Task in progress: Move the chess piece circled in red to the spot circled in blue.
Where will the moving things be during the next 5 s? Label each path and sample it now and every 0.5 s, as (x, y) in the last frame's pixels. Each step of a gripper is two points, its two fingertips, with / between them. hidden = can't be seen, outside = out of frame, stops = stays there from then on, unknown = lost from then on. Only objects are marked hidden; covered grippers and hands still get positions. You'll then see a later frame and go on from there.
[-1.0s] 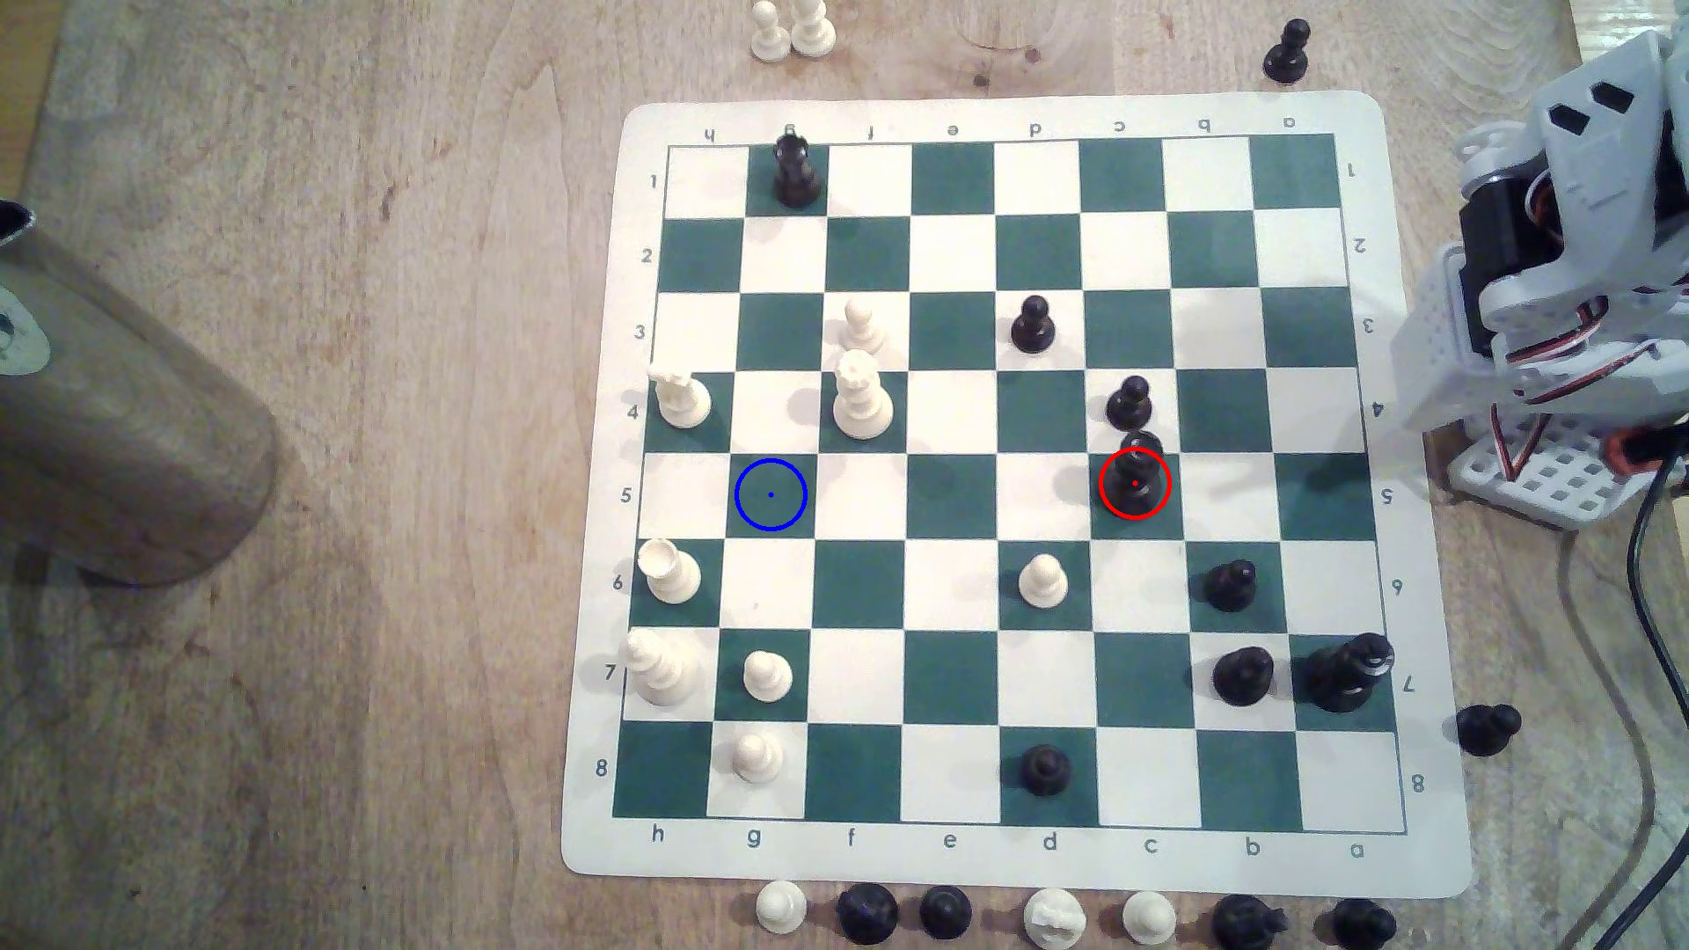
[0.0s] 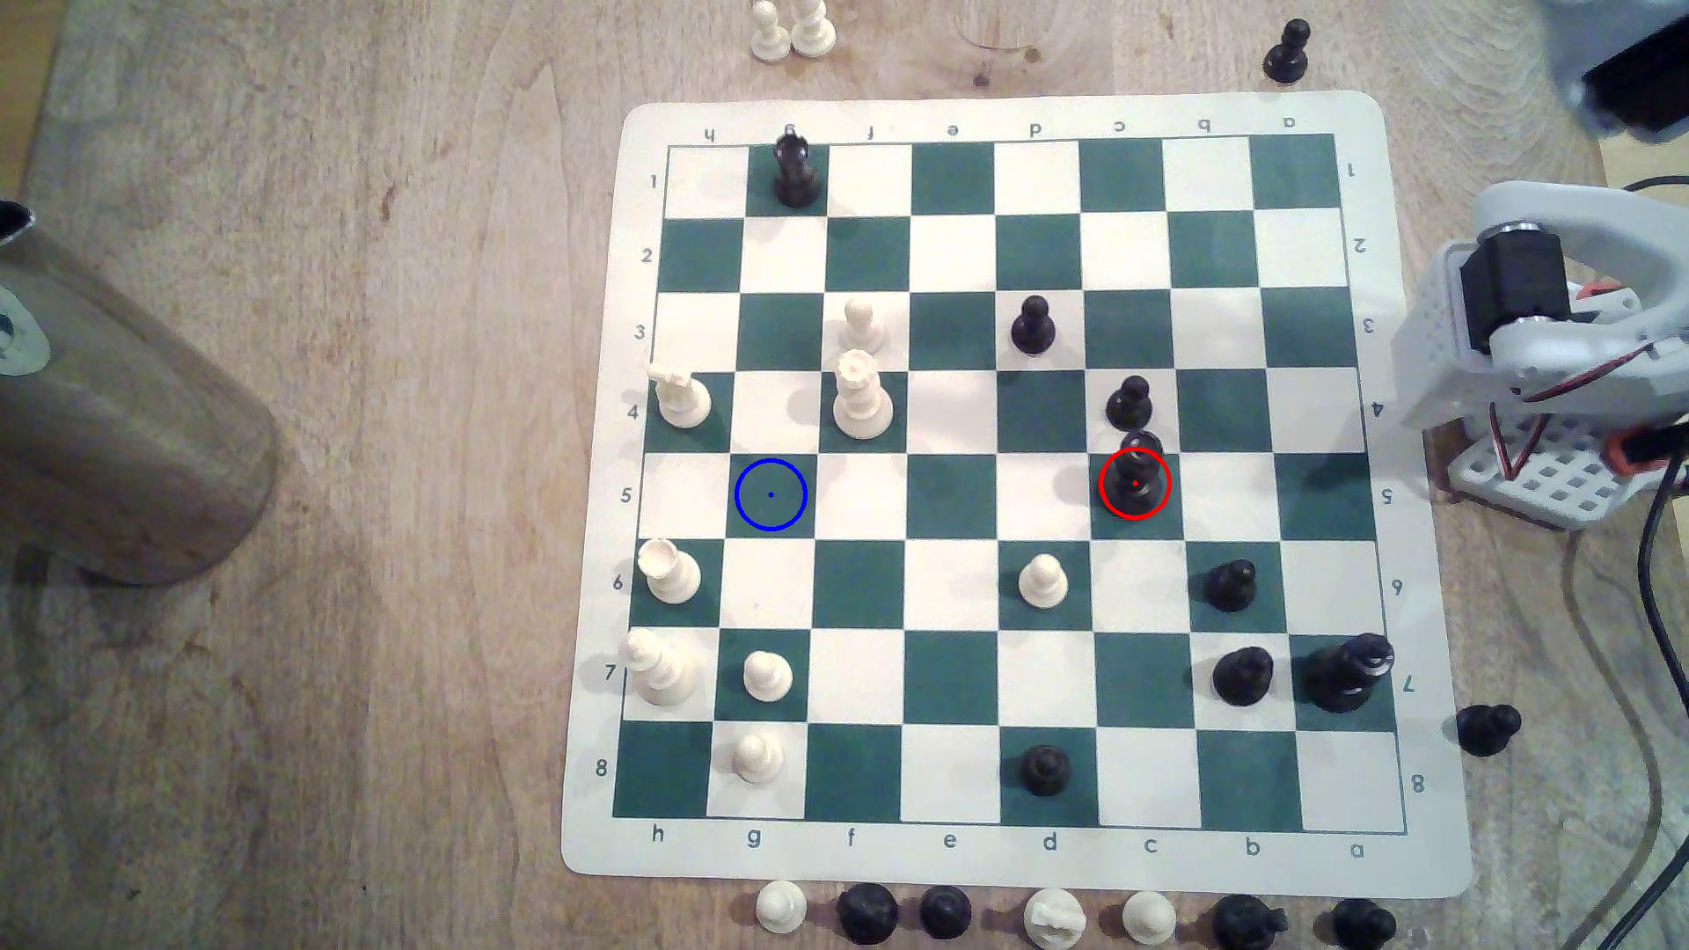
black chess piece: (1135, 475) (1135, 475) (1135, 475) (1135, 475) (1135, 475) (1134, 475) (1133, 475) (1161, 467) (1056, 414) (852, 459) (784, 477)
gripper: outside (1191, 187)/(1191, 171) (1167, 340)/(1163, 307) (1151, 409)/(1152, 360) (1128, 440)/(1127, 388) (1123, 464)/(1120, 414) (1129, 475)/(1125, 435) (1169, 462)/(1167, 438) (1070, 406)/(1068, 379) (867, 453)/(868, 426) (780, 479)/(782, 455)

